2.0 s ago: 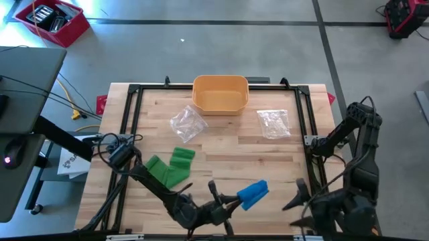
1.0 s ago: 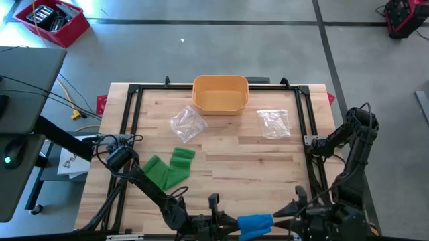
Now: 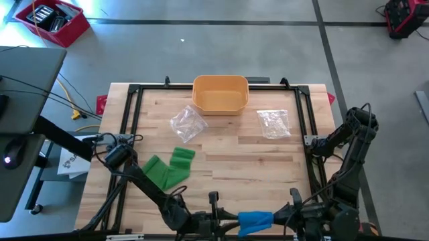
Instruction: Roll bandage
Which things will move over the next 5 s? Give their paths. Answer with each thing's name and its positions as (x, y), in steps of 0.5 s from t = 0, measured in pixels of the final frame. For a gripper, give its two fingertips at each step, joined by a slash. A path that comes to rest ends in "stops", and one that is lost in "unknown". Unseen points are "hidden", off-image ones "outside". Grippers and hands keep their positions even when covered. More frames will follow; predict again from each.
blue elastic bandage: (255, 222) (259, 214) (260, 210) (260, 210) (260, 210) (260, 211) (260, 211) hidden hidden hidden (261, 224)
robot's left gripper: (244, 220)/(244, 222) (234, 212)/(235, 220) (252, 210)/(253, 218) (243, 203)/(245, 211) (246, 207)/(247, 214) (251, 212)/(252, 222) (254, 208)/(254, 211) (247, 235)/(247, 235) outside outside outside
robot's right gripper: (269, 221)/(269, 221) (272, 213)/(272, 213) (273, 212)/(273, 212) (273, 212)/(273, 212) (273, 212)/(273, 212) (273, 213)/(273, 213) (273, 213)/(273, 213) (271, 209)/(271, 209) (263, 191)/(263, 191) (258, 190)/(258, 190) (261, 188)/(261, 188)

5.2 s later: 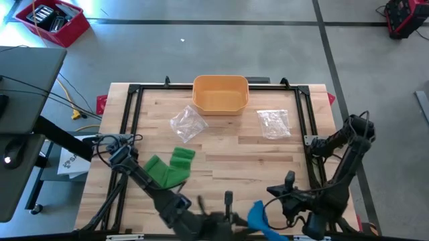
blue elastic bandage: (261, 224) (261, 199) (252, 187) (242, 182) (240, 183) (240, 182) (241, 181) (242, 181) (242, 180) (237, 170) (232, 162)
robot's left gripper: (262, 228)/(262, 228) (261, 197)/(261, 197) (252, 186)/(252, 186) (238, 176)/(238, 176) (237, 176)/(237, 176) (239, 179)/(239, 179) (239, 171)/(240, 172) (244, 182)/(244, 183) (235, 159)/(236, 160) (231, 144)/(235, 150) (218, 137)/(223, 146)
robot's right gripper: (267, 189)/(267, 189) (277, 191)/(277, 191) (273, 212)/(272, 208) (260, 197)/(259, 187) (255, 196)/(253, 186) (249, 188)/(249, 184) (251, 191)/(251, 191) (259, 199)/(259, 199) (259, 192)/(259, 192) (258, 188)/(258, 188) (257, 196)/(257, 196)

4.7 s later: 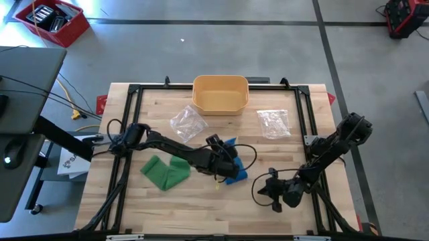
blue elastic bandage: (234, 165) (231, 161) (228, 157) (227, 157) (235, 173) (242, 186) (243, 190) (244, 192) (245, 195) (243, 194) (241, 191)
robot's left gripper: (227, 143)/(231, 151) (219, 139)/(224, 148) (218, 141)/(224, 149) (218, 142)/(224, 151) (216, 142)/(222, 151) (216, 148)/(223, 156) (225, 176)/(231, 186) (239, 206)/(241, 215) (238, 197)/(241, 204) (241, 192)/(244, 200) (242, 190)/(245, 198)
robot's right gripper: (258, 192)/(258, 192) (253, 197)/(253, 197) (236, 178)/(235, 173) (234, 175)/(231, 167) (240, 185)/(240, 184) (253, 202)/(253, 201) (253, 203)/(252, 201) (251, 197)/(250, 195) (252, 196)/(251, 194) (252, 195)/(251, 193) (250, 192)/(249, 191)

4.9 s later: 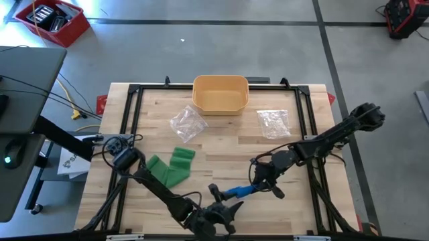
blue elastic bandage: (241, 191) (238, 190) (228, 180) (219, 175) (229, 190) (230, 190) (231, 186) (235, 185) (243, 186) (249, 188) (248, 186)
robot's left gripper: (240, 191)/(244, 199) (244, 194)/(244, 194) (223, 183)/(223, 183) (226, 192)/(226, 192) (227, 210)/(227, 211) (226, 211)/(227, 211) (224, 218)/(224, 218) (224, 219)/(224, 219) (228, 205)/(229, 206) (231, 196)/(232, 197) (228, 167)/(229, 167)
robot's right gripper: (250, 192)/(249, 191) (250, 191)/(248, 187) (258, 178)/(256, 171) (252, 174)/(252, 167) (232, 189)/(230, 183) (225, 186)/(224, 183) (228, 164)/(228, 164) (229, 139)/(229, 139) (237, 144)/(237, 144) (265, 188)/(265, 188) (267, 223)/(267, 223)

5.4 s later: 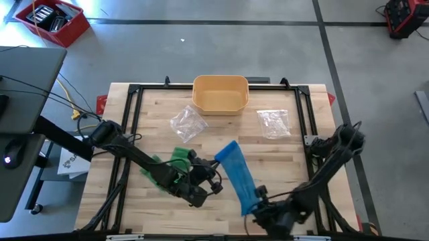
blue elastic bandage: (239, 177) (234, 173) (231, 175) (229, 178) (230, 196) (231, 198) (232, 199) (234, 200) (239, 200) (243, 200) (249, 205)
robot's left gripper: (222, 158)/(222, 158) (226, 170)/(226, 170) (223, 175)/(223, 175) (224, 179)/(224, 179) (229, 208)/(229, 208) (228, 220)/(228, 220) (228, 220)/(228, 221) (229, 213)/(229, 213) (233, 215)/(233, 215) (238, 229)/(238, 230) (233, 217)/(233, 217)
robot's right gripper: (253, 213)/(253, 213) (235, 190)/(235, 190) (250, 202)/(247, 194) (254, 197)/(252, 189) (253, 181)/(253, 174) (228, 190)/(227, 182) (222, 182)/(222, 181) (237, 181)/(237, 181) (252, 195)/(252, 195) (240, 169)/(240, 169) (251, 192)/(251, 192)

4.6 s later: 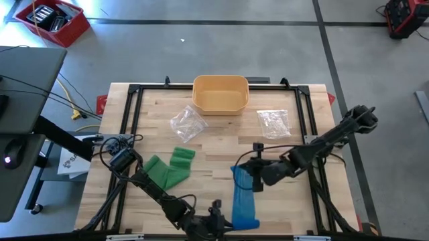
blue elastic bandage: (245, 200) (250, 207) (244, 196) (239, 191) (245, 191) (248, 194) (245, 192) (241, 189) (241, 190) (242, 192) (243, 194)
robot's left gripper: (237, 229)/(237, 230) (235, 213)/(235, 213) (231, 188)/(231, 189) (228, 185)/(229, 185) (234, 203)/(234, 203) (240, 194)/(240, 194) (239, 194)/(239, 194) (234, 193)/(235, 193) (234, 195)/(234, 195) (238, 198)/(238, 199) (234, 200)/(234, 201)
robot's right gripper: (239, 165)/(239, 165) (260, 210)/(260, 210) (260, 223)/(260, 223) (237, 206)/(237, 206) (257, 175)/(257, 175) (256, 208)/(256, 208) (253, 210)/(253, 210) (260, 218)/(259, 216) (259, 204)/(257, 197) (250, 203)/(247, 192) (249, 209)/(248, 208)

